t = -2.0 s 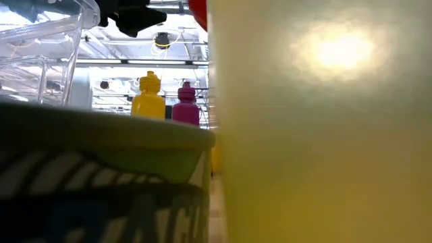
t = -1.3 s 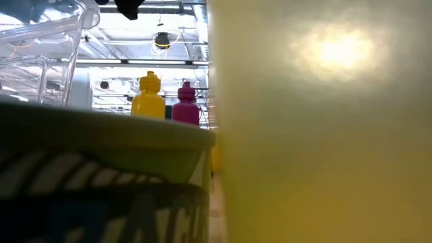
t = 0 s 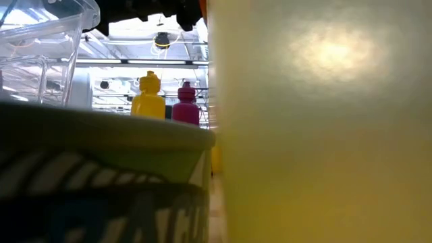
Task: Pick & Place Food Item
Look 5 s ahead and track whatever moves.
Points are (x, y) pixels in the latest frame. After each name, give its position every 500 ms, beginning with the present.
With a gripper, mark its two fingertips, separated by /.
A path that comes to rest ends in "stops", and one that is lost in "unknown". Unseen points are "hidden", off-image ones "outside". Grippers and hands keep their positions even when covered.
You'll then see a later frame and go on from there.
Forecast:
orange-red pepper: (215, 3) (214, 3) (184, 4) (127, 11) (57, 6) (11, 15) hidden hidden hidden hidden hidden
robot's left gripper: outside outside outside outside outside outside outside (69, 0)/outside outside outside outside
robot's right gripper: (214, 3)/(216, 14) (213, 4)/(216, 15) (210, 43)/(216, 58) (234, 63)/(231, 74) (249, 76)/(244, 86) (256, 79)/(249, 89) (258, 78)/(252, 89) (252, 80)/(250, 89) (266, 99)/(265, 100) (277, 116)/(278, 115) (267, 119)/(269, 121)

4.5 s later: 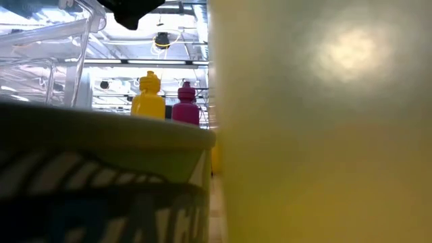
yellow lemon: hidden hidden hidden hidden hidden hidden (216, 4) (216, 8) (217, 12) (217, 14) (210, 14)
robot's left gripper: outside outside outside outside outside outside (197, 5)/outside (210, 21)/outside (217, 21)/outside (216, 21)/outside (214, 25)/(208, 4)
robot's right gripper: (277, 116)/(278, 115) (267, 119)/(269, 121) (268, 128)/(271, 129) (265, 143)/(266, 143) (264, 104)/(266, 109) (230, 9)/(233, 25) outside outside/(219, 3) outside/(220, 4) outside/(220, 6) (227, 2)/(232, 22)

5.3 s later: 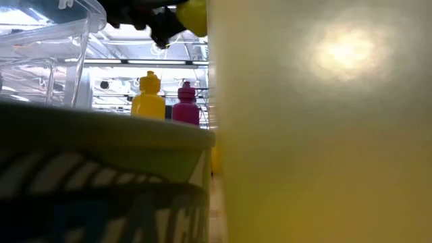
yellow lemon: (200, 14) (133, 10) hidden hidden hidden hidden hidden hidden hidden hidden hidden
clear plastic container: (36, 74) (36, 74) (31, 72) (25, 70) (19, 68) (25, 70) (30, 71) (30, 71) (34, 71) (41, 72) (53, 74)
robot's left gripper: (197, 16)/outside (136, 14)/outside (77, 6)/outside outside outside (17, 55)/outside outside outside outside outside outside
robot's right gripper: (262, 47)/(260, 61) (278, 74)/(273, 83) (273, 74)/(269, 83) (273, 74)/(269, 84) (273, 73)/(269, 83) (273, 73)/(269, 83) (273, 73)/(269, 83) (272, 72)/(268, 83) (270, 71)/(265, 81) (270, 71)/(264, 80) (262, 63)/(256, 72)

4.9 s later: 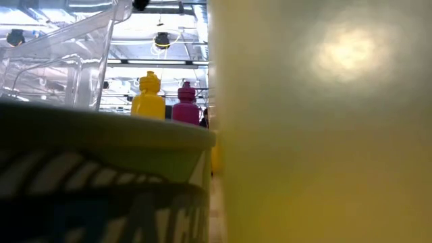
red apple: hidden hidden hidden hidden hidden hidden hidden (168, 27) (182, 30) (201, 33) (214, 33)
robot's left gripper: outside (146, 39)/(141, 34) (141, 91)/(132, 86) (127, 121)/(112, 116) (115, 135)/(96, 131) (121, 134)/(110, 131) (126, 121)/(119, 119) (158, 39)/(153, 30) (182, 20)/(180, 10) (196, 29)/(197, 17) (207, 29)/(208, 18)
robot's right gripper: (265, 66)/(258, 75) (251, 52)/(243, 61) (252, 56)/(245, 66) (256, 59)/(248, 68) (257, 60)/(249, 69) (257, 60)/(248, 69) (257, 60)/(248, 69) (223, 14)/(219, 31) (213, 6)/(216, 16) (216, 17)/(224, 13) (214, 19)/(223, 13)

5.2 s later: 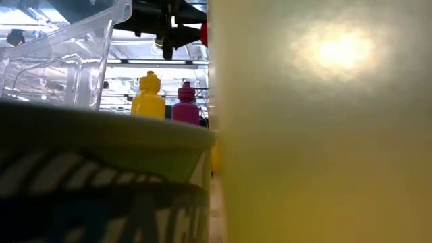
red apple: (217, 34) hidden hidden hidden (12, 32) hidden hidden hidden hidden hidden hidden
robot's left gripper: (209, 30)/(211, 19) (210, 25)/(211, 13) outside outside outside (3, 43)/outside (96, 7)/outside (98, 84)/(98, 84) (48, 115)/(48, 115) (49, 135)/(49, 135) (129, 106)/(129, 106)
robot's right gripper: (213, 17)/(223, 11) (214, 27)/(225, 19) (223, 39)/(229, 34) (229, 52)/(235, 46) (233, 58)/(238, 52) (236, 63)/(240, 56) (238, 66)/(242, 58) (246, 75)/(246, 65) (251, 80)/(250, 69) stops

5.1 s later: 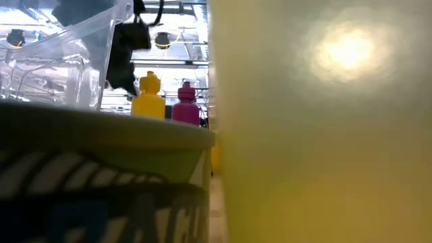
dark red pomegranate: hidden hidden hidden hidden hidden hidden hidden (153, 69) (149, 35) (122, 4) (81, 8)
clear plastic container: (55, 75) (55, 75) (55, 75) (55, 75) (55, 75) (55, 75) (55, 75) (55, 75) (55, 75) (47, 73) (29, 70)
robot's left gripper: (136, 91)/(136, 91) (159, 41)/(152, 30) (162, 48)/(147, 30) (156, 51)/(140, 34) (156, 47)/(141, 29) (156, 47)/(141, 30) (156, 47)/(142, 31) (147, 22)/(131, 2) (131, 20)/(116, 2) (135, 25)/(123, 8) (135, 25)/(123, 8)
robot's right gripper: (247, 76)/(245, 68) (194, 91)/(198, 92) (156, 132)/(165, 125) (157, 126)/(165, 125) (160, 145)/(167, 141) (159, 141)/(164, 139) (162, 145)/(164, 144) (157, 93)/(159, 95) outside/(148, 5) outside outside/(80, 1)

